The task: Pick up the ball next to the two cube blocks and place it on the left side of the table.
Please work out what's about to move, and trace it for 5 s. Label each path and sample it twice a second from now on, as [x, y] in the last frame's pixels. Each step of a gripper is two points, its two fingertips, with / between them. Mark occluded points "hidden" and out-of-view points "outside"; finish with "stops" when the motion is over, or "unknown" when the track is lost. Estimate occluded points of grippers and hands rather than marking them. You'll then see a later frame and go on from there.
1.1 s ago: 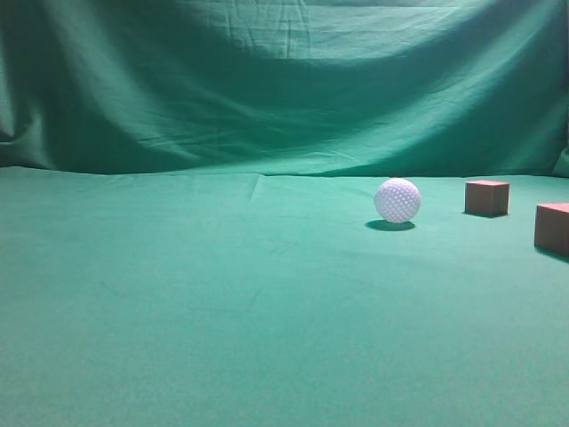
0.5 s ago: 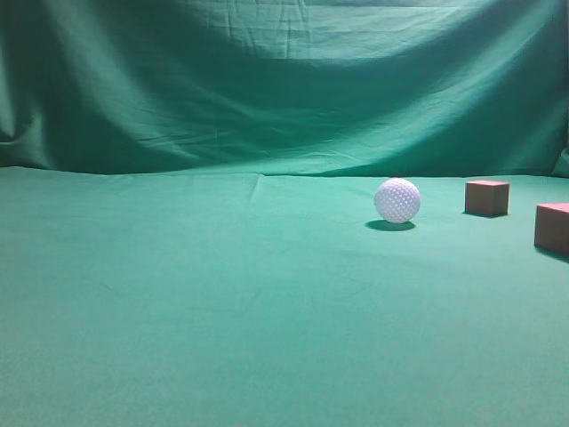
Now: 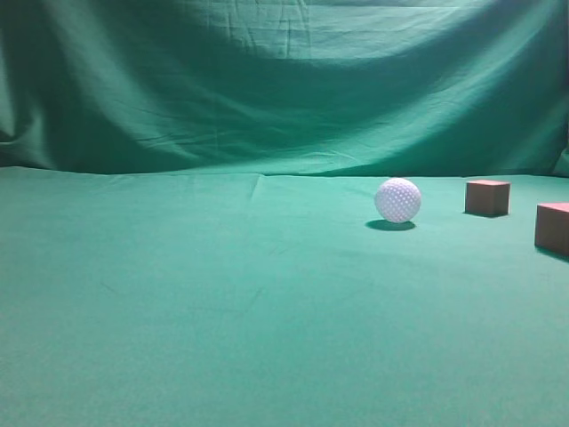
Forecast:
white golf ball: [397, 200] [397, 200] [397, 200] [400, 200] [403, 200] [405, 197] [246, 181] [65, 166] [0, 186] [0, 194] [0, 195]
robot's right gripper: outside outside outside [493, 62]/[517, 64] [385, 160]/[446, 162] [384, 212]/[413, 212] [244, 57]/[271, 66] outside/[19, 115] outside/[12, 193] outside/[51, 120] outside

